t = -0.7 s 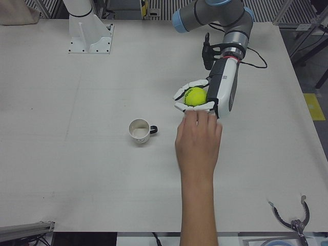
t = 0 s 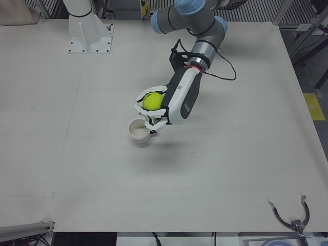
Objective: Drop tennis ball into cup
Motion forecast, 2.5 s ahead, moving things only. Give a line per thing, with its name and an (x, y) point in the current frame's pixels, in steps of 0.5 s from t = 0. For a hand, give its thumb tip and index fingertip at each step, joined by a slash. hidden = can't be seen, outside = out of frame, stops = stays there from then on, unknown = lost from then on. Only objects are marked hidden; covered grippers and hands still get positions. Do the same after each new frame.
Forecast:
yellow tennis ball: (153, 103) (145, 104) (136, 106) (131, 110) (136, 120) (140, 129)
robot hand: (137, 101)/(135, 106) (131, 102)/(125, 114) (125, 103)/(115, 122) (121, 103)/(108, 128) (120, 100)/(109, 129) (119, 98)/(109, 129)

